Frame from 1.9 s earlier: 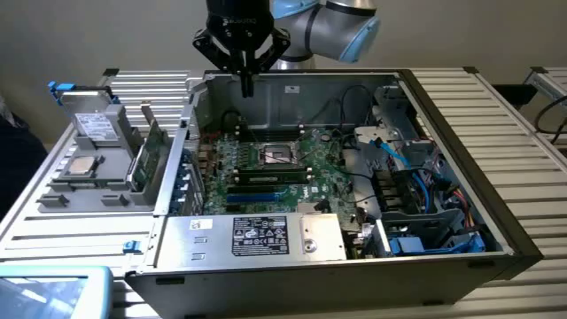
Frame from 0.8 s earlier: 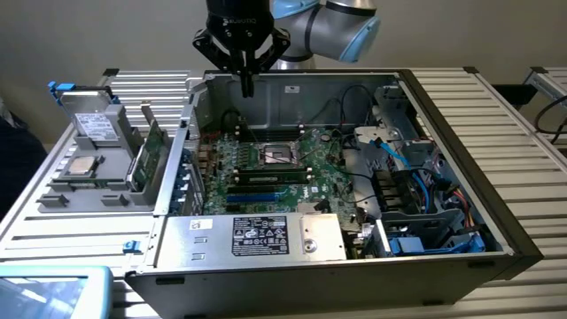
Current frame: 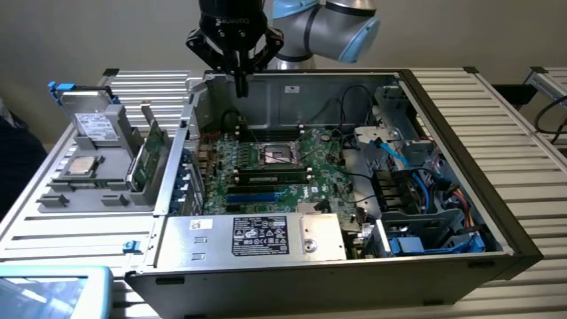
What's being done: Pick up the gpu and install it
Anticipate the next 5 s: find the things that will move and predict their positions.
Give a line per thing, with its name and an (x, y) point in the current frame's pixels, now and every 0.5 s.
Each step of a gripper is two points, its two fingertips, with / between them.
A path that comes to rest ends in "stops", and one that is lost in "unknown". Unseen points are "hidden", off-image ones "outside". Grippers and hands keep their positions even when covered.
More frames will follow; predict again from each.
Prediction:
gripper: (244, 92)/(243, 92) (233, 93)/(232, 93) (219, 93)/(217, 93) (205, 93)/(204, 93) (191, 94)/(189, 94) (176, 96)/(175, 96) (161, 97)/(160, 97) (146, 98)/(145, 98) (131, 99)/(130, 99) (120, 99)/(118, 99) (113, 99)/(112, 99)

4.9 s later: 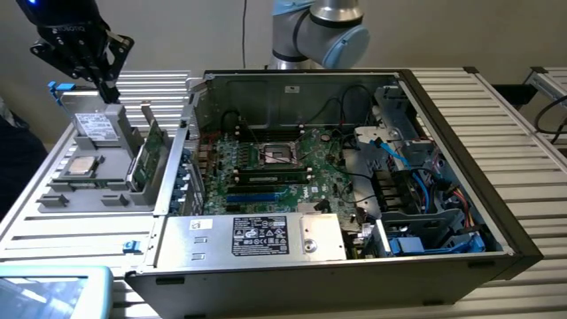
gripper: (113, 99)/(112, 99) (112, 98)/(111, 98) (113, 97)/(112, 97) (113, 97)/(112, 97) (113, 97)/(112, 97) (114, 97)/(111, 97) (121, 97)/(103, 97) (125, 99)/(103, 100) (125, 104)/(103, 104) (123, 109)/(102, 109) (124, 112)/(104, 112)

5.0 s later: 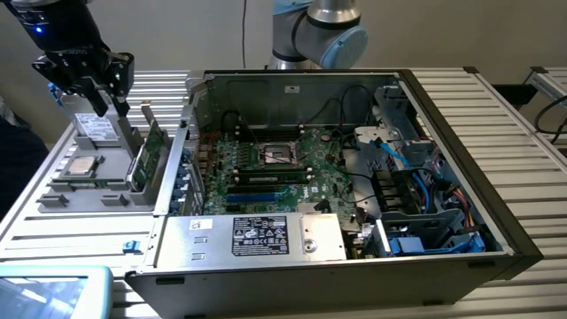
gripper: (124, 112)/(104, 112) (126, 117)/(106, 117) (127, 120)/(107, 120) (129, 125)/(109, 125) (131, 129)/(111, 129) (133, 132)/(114, 132) (136, 136)/(117, 135) (138, 139)/(119, 139) (140, 143)/(121, 143) (142, 146)/(123, 146) (144, 147)/(126, 147)

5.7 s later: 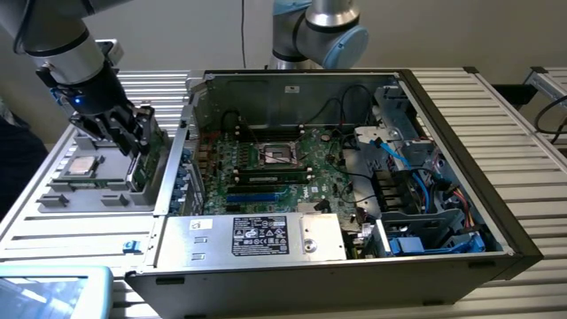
gripper: (147, 151)/(129, 151) (148, 152)/(130, 153) (149, 155)/(132, 155) (151, 157)/(133, 158) (152, 159)/(134, 159) (153, 159)/(136, 160) (154, 160)/(137, 161) (154, 161)/(137, 162) (151, 162)/(141, 162) stops

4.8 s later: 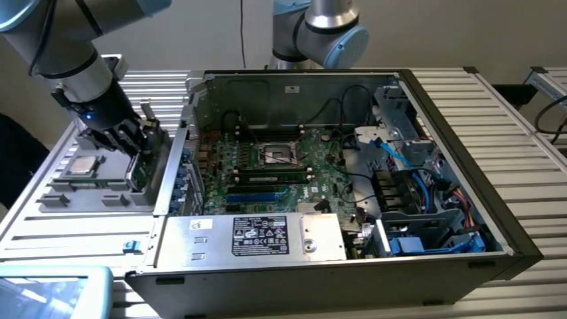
green graphics card: (145, 155) (141, 150) (137, 145) (134, 140) (129, 132) (124, 122) (119, 112) (114, 102) (110, 92) (106, 82) (104, 73)
gripper: (149, 160)/(140, 160) (146, 155)/(137, 156) (142, 151)/(133, 152) (138, 146)/(128, 146) (133, 138)/(123, 138) (128, 129)/(118, 129) (124, 119)/(113, 119) (118, 108)/(107, 108) (114, 97)/(102, 97) (111, 85)/(99, 85) (109, 75)/(96, 74)

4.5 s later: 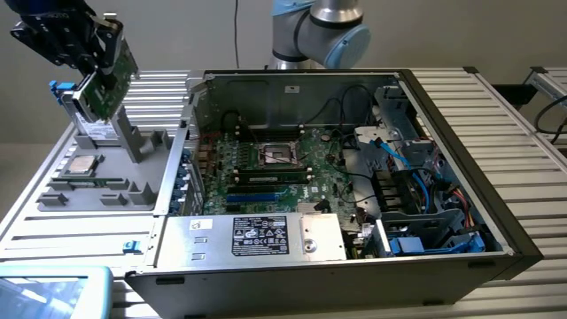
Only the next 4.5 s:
green graphics card: (106, 82) (104, 73) (103, 66) (107, 64) (116, 64) (131, 67) (147, 67) (163, 67) (178, 67) (193, 67)
gripper: (111, 85)/(99, 85) (109, 75)/(96, 74) (107, 66)/(95, 66) (109, 64)/(95, 62) (121, 63)/(107, 61) (136, 62)/(123, 61) (152, 62)/(139, 61) (169, 62)/(155, 61) (184, 62)/(171, 61) (200, 63)/(187, 61)

